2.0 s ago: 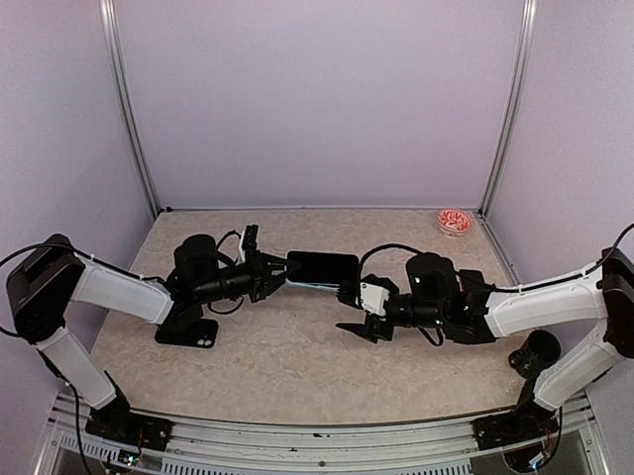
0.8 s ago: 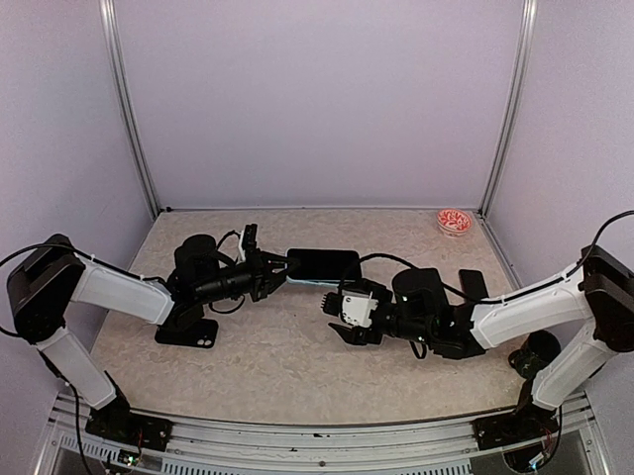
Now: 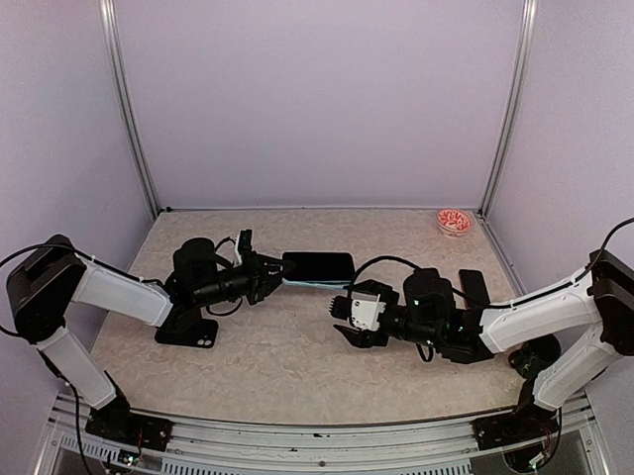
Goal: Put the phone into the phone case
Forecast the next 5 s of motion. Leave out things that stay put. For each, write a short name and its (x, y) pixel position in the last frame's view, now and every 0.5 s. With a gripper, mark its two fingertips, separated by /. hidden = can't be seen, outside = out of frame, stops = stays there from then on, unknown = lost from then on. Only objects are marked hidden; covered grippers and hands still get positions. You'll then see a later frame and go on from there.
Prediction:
black phone: (318, 267) (318, 264) (318, 269) (318, 273) (319, 273) (321, 274) (323, 276) (325, 278) (326, 280) (324, 284) (321, 288)
light blue phone case: (318, 271) (318, 268) (318, 273) (318, 277) (319, 277) (321, 278) (323, 280) (325, 282) (326, 284) (324, 288) (321, 292)
robot's left gripper: (293, 269)/(294, 265) (292, 265)/(293, 262) (292, 271)/(293, 267) (293, 274)/(294, 271) (293, 274)/(294, 270) (296, 275)/(297, 271) (298, 274)/(299, 271) (299, 278)/(300, 275) (300, 280)/(301, 277) (301, 284)/(303, 281) (300, 287)/(302, 284)
robot's right gripper: (335, 326)/(345, 289) (337, 327)/(346, 291) (337, 322)/(348, 286) (336, 324)/(346, 288) (337, 326)/(346, 290) (339, 329)/(348, 294) (333, 330)/(341, 294) (329, 334)/(335, 299) (326, 336)/(332, 301) (323, 341)/(329, 305) (322, 345)/(326, 308)

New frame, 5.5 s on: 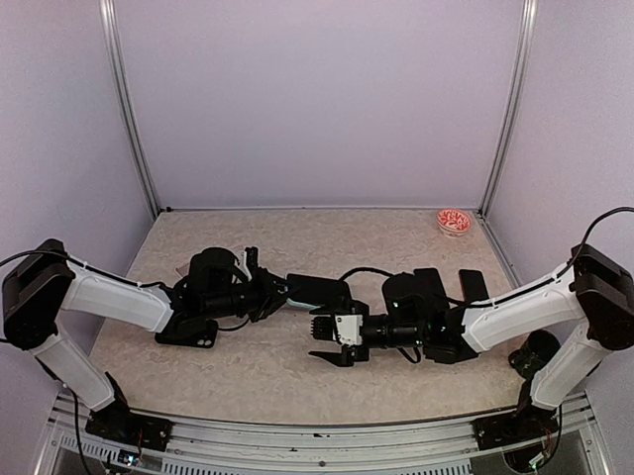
black phone: (319, 292) (320, 284) (319, 277) (322, 279) (327, 275) (328, 274) (326, 275) (327, 272) (328, 279) (328, 284) (328, 305)
light blue phone case: (319, 296) (320, 287) (319, 280) (322, 281) (327, 277) (328, 276) (326, 277) (327, 274) (328, 280) (328, 285) (328, 306)
robot's left gripper: (296, 290)/(298, 287) (293, 280)/(295, 278) (294, 276)/(296, 274) (294, 272)/(295, 271) (300, 273)/(301, 271) (300, 272)/(301, 270) (298, 274)/(299, 272) (300, 275)/(304, 271) (305, 282)/(307, 280) (306, 285)/(307, 284) (307, 300)/(309, 301)
robot's right gripper: (311, 351)/(313, 313) (338, 280)/(356, 248) (371, 265)/(373, 259) (372, 271)/(365, 275) (363, 274)/(354, 279) (356, 277)/(351, 285) (354, 279)/(352, 282) (355, 275)/(354, 275) (356, 281)/(355, 281) (356, 285)/(356, 285) (362, 273)/(363, 263)

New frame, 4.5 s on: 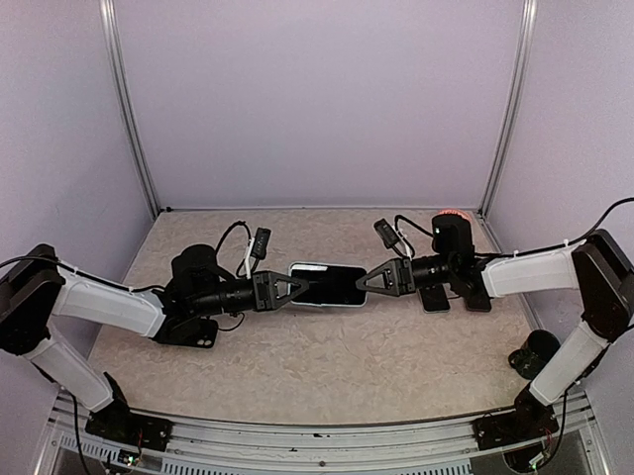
black phone: (328, 284) (328, 307) (330, 313) (330, 316) (330, 318) (324, 310) (314, 294) (311, 289) (308, 286) stops
light blue phone case: (328, 285) (328, 308) (330, 314) (330, 317) (330, 319) (324, 311) (314, 295) (311, 290) (308, 287) stops
robot's left gripper: (305, 285)/(307, 284) (307, 303)/(308, 303) (308, 308)/(309, 309) (308, 311)/(310, 312) (309, 313)/(310, 314) (307, 307)/(308, 308) (291, 289)/(292, 290) (286, 286)/(287, 286) stops
robot's right gripper: (357, 285)/(357, 285) (362, 274)/(363, 264) (331, 309)/(328, 291) (321, 309)/(320, 298) (321, 306)/(321, 303) (330, 320)/(329, 309) (350, 303)/(349, 295) (346, 291)/(343, 288) (335, 299)/(333, 298) (333, 297)/(332, 296) (334, 296)/(333, 293)

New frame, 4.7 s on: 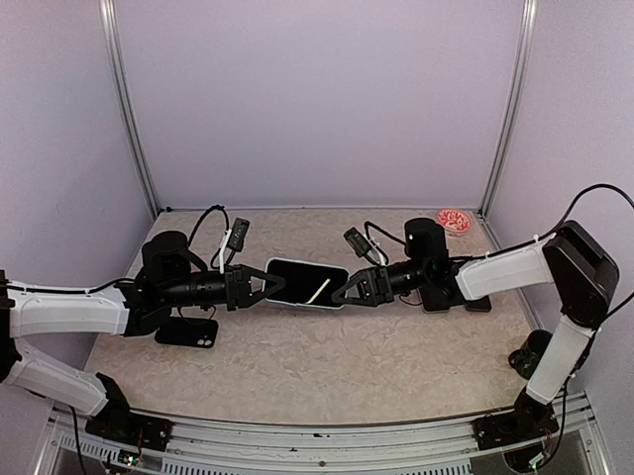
black phone: (306, 284) (307, 286) (313, 283) (311, 278) (308, 282) (312, 296) (320, 311) (323, 320) (324, 322) (327, 305) (330, 275)
light blue phone case: (306, 285) (307, 287) (313, 284) (311, 278) (308, 283) (312, 297) (320, 312) (323, 321) (324, 323) (327, 306) (330, 275)
robot's left gripper: (282, 281)/(283, 281) (282, 282)/(284, 283) (285, 280)/(286, 282) (288, 278)/(288, 279) (279, 278)/(280, 279) (292, 292)/(293, 294) (300, 307)/(301, 309) (302, 312)/(303, 314) (301, 309)/(301, 313) (275, 258)/(285, 272) (284, 270)/(293, 281)
robot's right gripper: (332, 299)/(331, 297) (335, 290)/(335, 288) (349, 288)/(348, 287) (356, 285)/(354, 284) (380, 273)/(368, 264) (364, 289)/(357, 276) (351, 314)/(343, 301) (340, 325)/(337, 320) (341, 322)/(340, 320) (346, 310)/(345, 308) (347, 282)/(347, 281)

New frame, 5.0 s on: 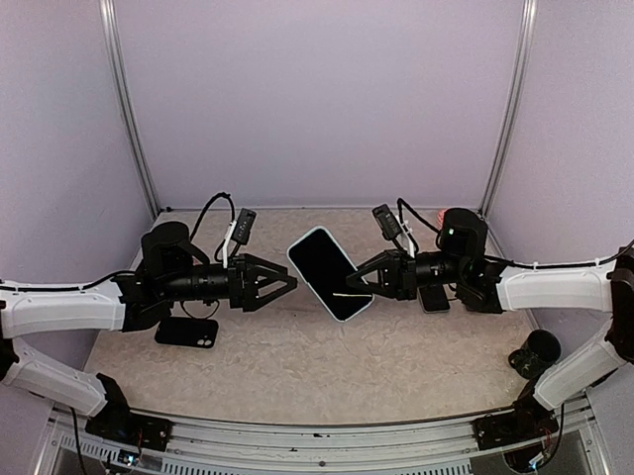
black phone: (331, 273) (329, 268) (326, 271) (323, 274) (321, 276) (318, 276) (317, 273) (317, 272) (312, 270) (308, 266) (307, 266)
light blue phone case: (331, 274) (329, 268) (326, 271) (323, 274) (321, 276) (318, 276) (317, 273) (317, 272) (312, 270) (308, 266) (307, 266)
robot's left gripper: (286, 271)/(295, 282) (309, 268)/(313, 275) (313, 270)/(313, 273) (317, 268)/(314, 275) (311, 259)/(309, 268) (313, 259)/(313, 270) (321, 263)/(322, 265) (322, 266)/(322, 267) (313, 259)/(313, 259) stops
robot's right gripper: (347, 280)/(347, 279) (346, 275)/(345, 274) (341, 277)/(340, 277) (340, 282)/(338, 281) (340, 284)/(338, 283) (338, 285)/(336, 284) (331, 277)/(330, 277) (339, 280)/(335, 275) (359, 296)/(353, 289) (356, 302)/(350, 295) (349, 291)/(346, 288)

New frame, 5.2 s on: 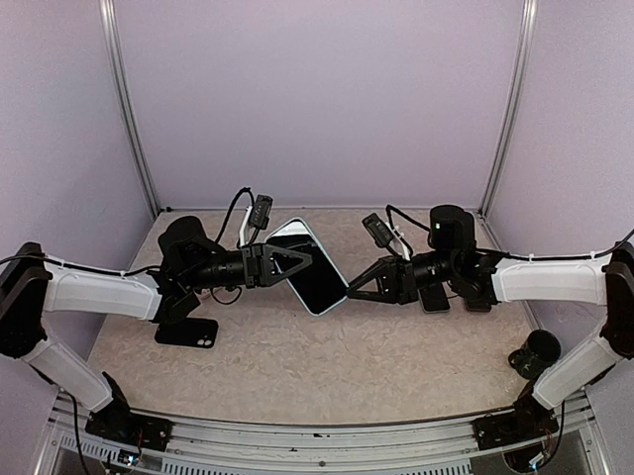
black phone: (307, 267) (309, 268) (310, 267) (306, 273) (311, 286) (312, 286) (313, 284) (316, 286) (318, 286) (318, 282) (318, 279)
light blue phone case: (307, 267) (309, 268) (310, 267) (306, 273) (311, 286) (312, 286) (313, 284) (316, 286) (318, 286) (318, 282) (318, 279)
robot's left gripper: (311, 259)/(311, 259) (312, 260)/(312, 260) (314, 259)/(314, 259) (308, 267)/(308, 267) (314, 281)/(315, 282) (319, 281)/(319, 282) (321, 279)/(322, 281) (322, 278)/(324, 280) (325, 280)/(327, 282) (319, 264)/(328, 278) (288, 257)/(301, 269)
robot's right gripper: (347, 293)/(347, 293) (351, 295)/(350, 294) (355, 295)/(354, 293) (376, 293)/(361, 284) (349, 305)/(344, 295) (334, 329)/(331, 320) (325, 322)/(324, 321) (325, 320)/(324, 318) (324, 311)/(323, 309) (325, 311)/(324, 310) (323, 297)/(323, 295)

